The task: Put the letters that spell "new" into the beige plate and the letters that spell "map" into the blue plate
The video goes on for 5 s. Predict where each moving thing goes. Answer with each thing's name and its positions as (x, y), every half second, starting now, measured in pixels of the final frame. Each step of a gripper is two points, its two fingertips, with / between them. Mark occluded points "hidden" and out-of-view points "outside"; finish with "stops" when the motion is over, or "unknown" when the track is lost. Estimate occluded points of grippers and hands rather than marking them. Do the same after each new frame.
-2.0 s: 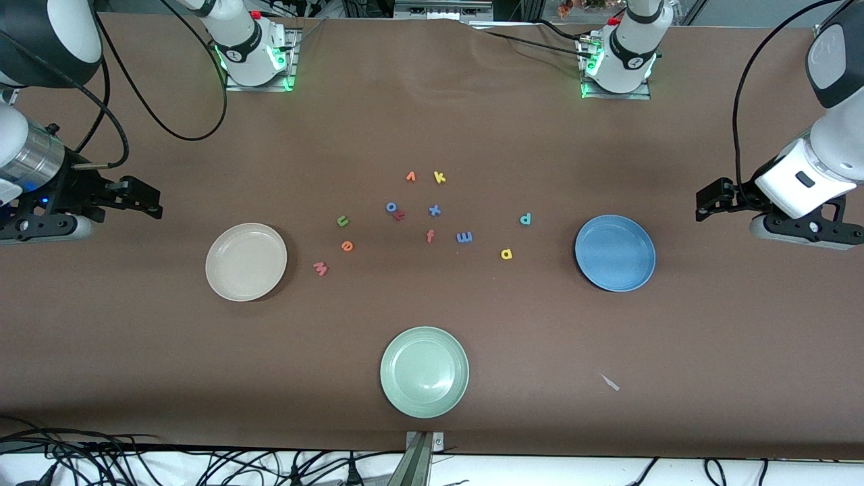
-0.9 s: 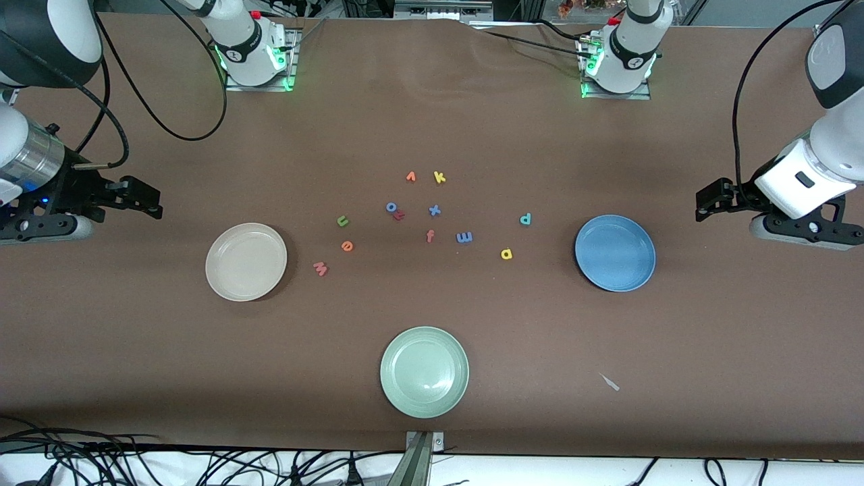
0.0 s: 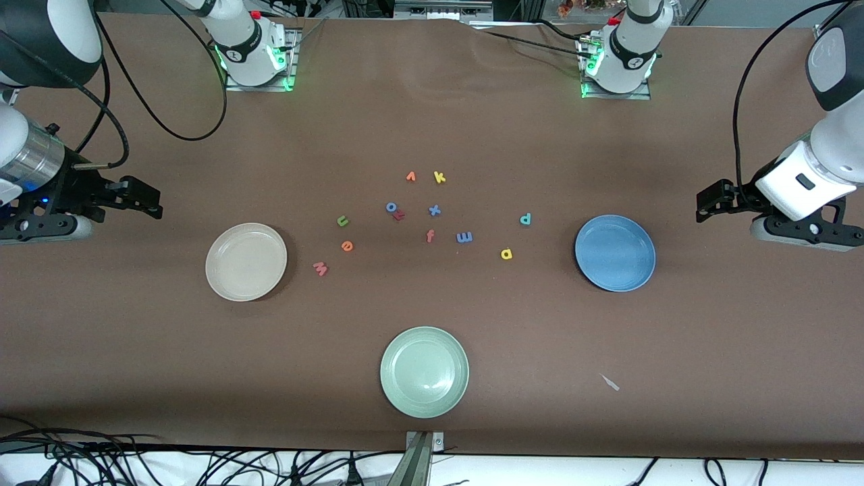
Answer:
robot's left gripper: (700, 217)/(751, 225) (702, 218)/(754, 225) (707, 219)/(760, 227) (706, 226)/(758, 232) (713, 233)/(765, 239) (728, 236)/(780, 240) (671, 252)/(712, 258) (604, 247)/(644, 260) (539, 246)/(577, 255) (503, 256)/(539, 260) (495, 252)/(525, 253)
robot's right gripper: (106, 217)/(158, 214) (106, 217)/(158, 214) (92, 217)/(144, 216) (107, 227)/(157, 226) (139, 232)/(187, 228) (201, 259)/(246, 256) (257, 277)/(298, 280) (288, 285)/(324, 294) (302, 274)/(334, 285) (299, 266)/(328, 277) (304, 266)/(333, 277)

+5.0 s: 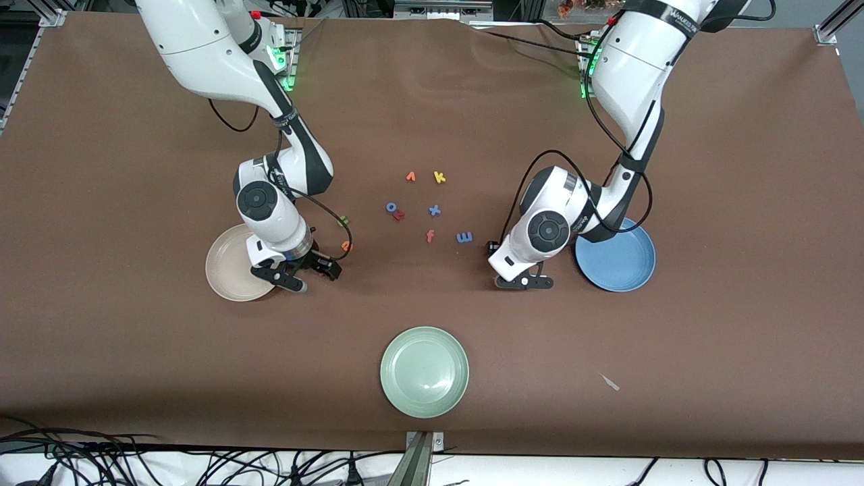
robot's left gripper: (495, 252)/(525, 253) (504, 253)/(515, 254) (537, 248)/(548, 249) (621, 254)/(631, 257) (604, 250)/(629, 260) (540, 221)/(575, 230) (513, 213)/(543, 221) (523, 219)/(537, 222) (524, 223)/(535, 225) (577, 239)/(589, 242) (610, 251)/(621, 254)
robot's right gripper: (304, 266)/(333, 277) (307, 268)/(330, 277) (313, 270)/(330, 277) (317, 271)/(329, 276) (319, 271)/(328, 274) (325, 257)/(345, 266) (324, 253)/(343, 263) (322, 249)/(341, 259) stops

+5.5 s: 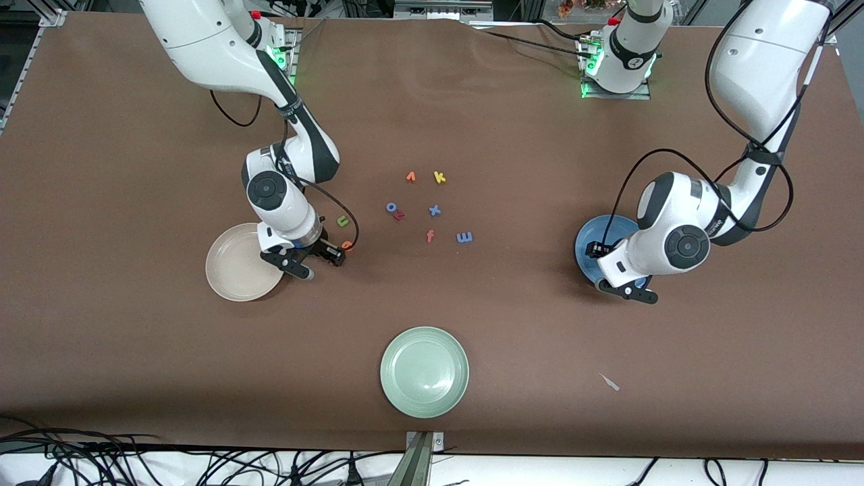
robot's left gripper: (593, 254)/(620, 261) (566, 249)/(603, 262) (530, 244)/(568, 252) (497, 229)/(535, 232) (487, 242)/(525, 243) (458, 247)/(494, 247) (448, 246)/(483, 247) (451, 237)/(483, 238) (451, 234)/(475, 235) (457, 237)/(473, 238) (505, 244)/(522, 247)
robot's right gripper: (319, 254)/(338, 263) (324, 258)/(337, 264) (321, 257)/(334, 263) (278, 253)/(293, 257) (243, 250)/(264, 254) (280, 240)/(303, 248) (323, 227)/(343, 238) (329, 219)/(348, 231) (335, 217)/(353, 228) (341, 221)/(349, 226) (322, 223)/(330, 227)

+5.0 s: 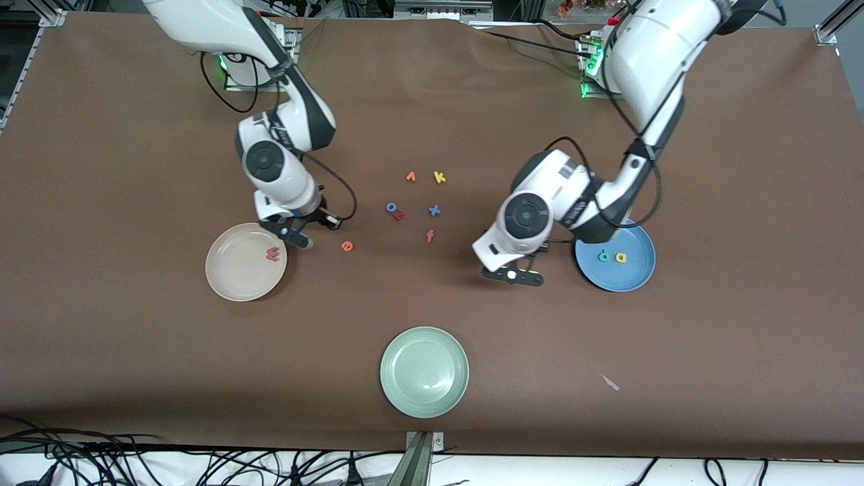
orange letter e: (347, 246) (347, 246) (347, 246) (347, 246) (347, 246) (347, 246) (347, 246) hidden hidden hidden (259, 254)
robot's left gripper: (507, 244)/(524, 247) (579, 243)/(596, 247) (602, 237)/(618, 241) (599, 237)/(630, 244) (634, 241)/(682, 249) (685, 219)/(739, 231) (707, 179)/(763, 190) (701, 184)/(755, 196) (698, 193)/(751, 205) stops
robot's right gripper: (321, 223)/(329, 227) (250, 236)/(259, 238) (246, 234)/(261, 238) (280, 234)/(300, 243) (324, 245)/(342, 257) (346, 243)/(363, 253) (345, 243)/(363, 253) (339, 243)/(354, 252) (341, 245)/(349, 250) (284, 246)/(295, 250) (245, 245)/(260, 249)

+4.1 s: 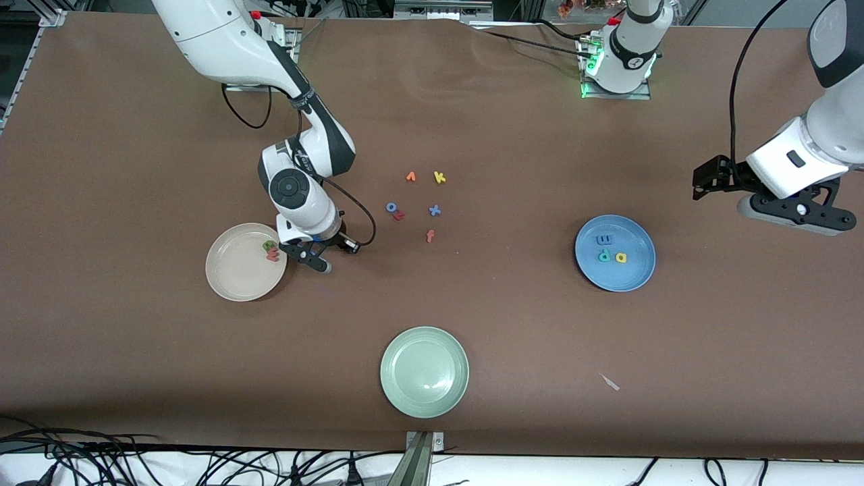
robot's right gripper: (340, 245)/(349, 250) (272, 246)/(282, 249) (243, 245)/(261, 249) (218, 247)/(255, 255) (173, 220)/(216, 225) (108, 199)/(156, 199) (105, 197)/(154, 195) (103, 199)/(154, 197) (93, 201)/(145, 199) stops

